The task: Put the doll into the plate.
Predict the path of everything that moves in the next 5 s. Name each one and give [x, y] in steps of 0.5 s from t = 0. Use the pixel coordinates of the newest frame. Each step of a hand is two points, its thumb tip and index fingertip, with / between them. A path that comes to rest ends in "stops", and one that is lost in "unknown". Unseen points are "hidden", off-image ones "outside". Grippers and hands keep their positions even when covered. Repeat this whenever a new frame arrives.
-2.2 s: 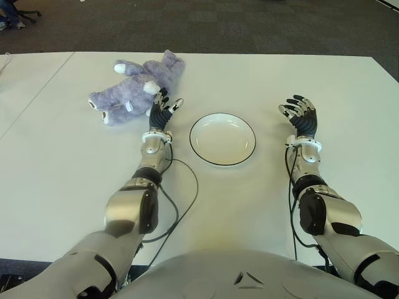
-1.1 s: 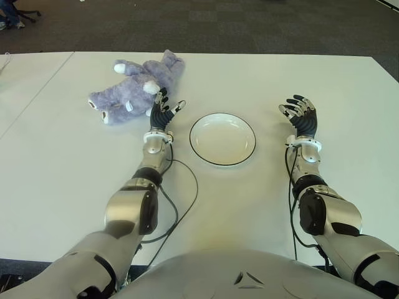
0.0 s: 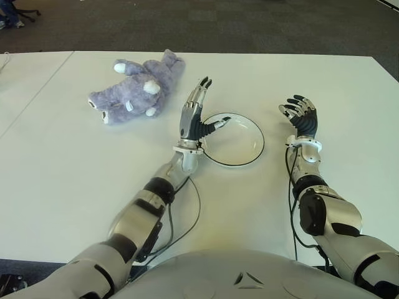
left robot hand: [230, 118]/[211, 80] [236, 126]/[219, 87] [235, 129]/[220, 92] [212, 123]/[196, 88] [187, 116]/[168, 83] [161, 109]/[140, 78] [165, 100]/[143, 67] [167, 83]/[148, 51] [172, 90]/[155, 58] [171, 100]/[158, 69] [163, 108]/[155, 82]

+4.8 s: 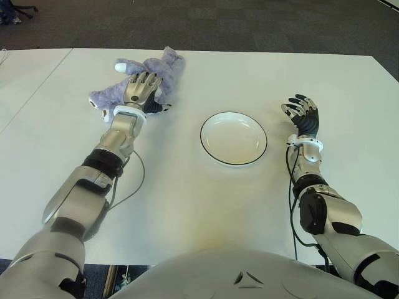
purple plush bunny: [140, 87] [130, 88] [109, 87] [95, 86] [93, 85] [86, 89] [91, 87] [105, 85] stops
left robot hand: [170, 106]/[161, 79] [152, 110]/[146, 87] [135, 113]/[131, 93] [123, 115]/[121, 97] [119, 114]/[117, 97] [120, 115]/[118, 97] [130, 119]/[130, 102] [158, 118]/[162, 104] [193, 123]/[201, 108] [219, 131]/[231, 114] [194, 100]/[200, 75]

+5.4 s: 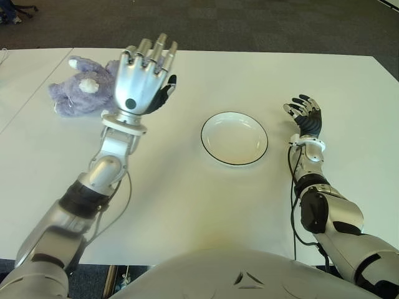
purple plush bunny: [105, 85] [105, 85] [105, 85] [105, 85] [107, 85] [119, 82] [144, 75] [159, 73] [170, 72] stops
left robot hand: [174, 76]/[175, 43] [111, 58]/[74, 7] [58, 55]/[11, 10] [39, 67]/[0, 37] [65, 79]/[35, 67] [98, 83]/[74, 83] [127, 78]/[109, 80] [146, 82]/[131, 82] [162, 89]/[151, 85] [168, 95]/[159, 89] [166, 115]/[162, 103]
right robot hand: [284, 105]/[289, 105] [285, 105]/[290, 105] [287, 105]/[291, 105] [287, 104]/[291, 105] [289, 104]/[290, 109] [291, 105]/[290, 112] [291, 105]/[289, 113] [291, 105]/[293, 107] [292, 105]/[297, 101] [291, 106]/[299, 97] [292, 103]/[299, 97]

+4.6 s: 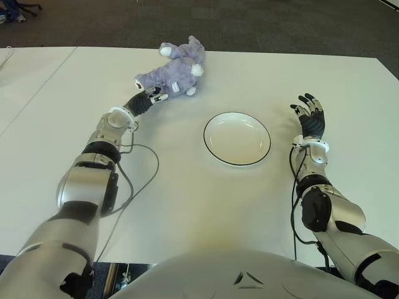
left robot hand: [168, 96]/[160, 89] [166, 119]/[162, 105] [166, 148]/[166, 125] [165, 169]/[169, 135] [159, 158]/[163, 115] [117, 90]/[97, 49] [70, 58]/[30, 29] [98, 56]/[63, 32] [147, 79]/[125, 57] [163, 88]/[147, 69] [168, 93]/[157, 76]

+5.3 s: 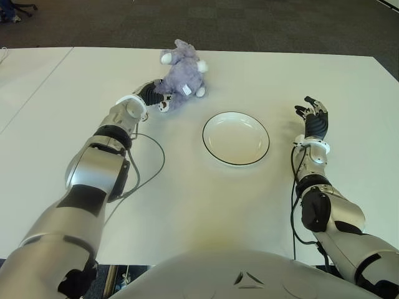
purple plush bunny: [182, 77] [176, 79] [175, 81] [175, 84] [178, 96] [173, 116] [171, 121] [172, 120] [175, 119] [178, 117] [178, 117]
left robot hand: [171, 97]/[163, 82] [165, 109]/[161, 95] [162, 110]/[160, 95] [163, 113]/[164, 98] [161, 127]/[163, 110] [166, 144]/[170, 134] [166, 148]/[170, 139] [167, 147]/[172, 138] [169, 145]/[174, 135] [171, 142]/[175, 130] [181, 140]/[173, 93]

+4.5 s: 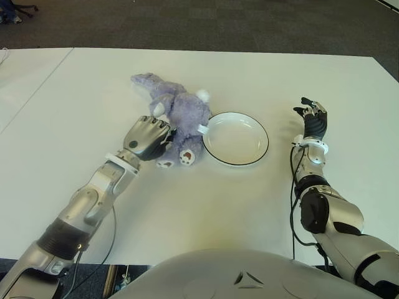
purple plush bunny: [178, 117] [178, 117] [178, 117] [178, 117] [178, 117] [178, 117] [176, 116] [172, 115] [167, 117] [181, 119] [201, 127]
white plate with dark rim: [234, 139] [234, 139] [234, 139] [234, 139] [234, 139] [234, 139] [234, 139] [234, 139] [235, 139] [240, 139] [251, 139]
left robot hand: [171, 142]/[175, 130] [181, 140]/[173, 93] [182, 143]/[167, 88] [171, 127]/[153, 74] [166, 104]/[152, 58] [168, 92]/[160, 57] [164, 93]/[163, 65] [155, 96]/[159, 72] [149, 108]/[153, 82] [160, 116]/[163, 91] [176, 120]/[181, 99]

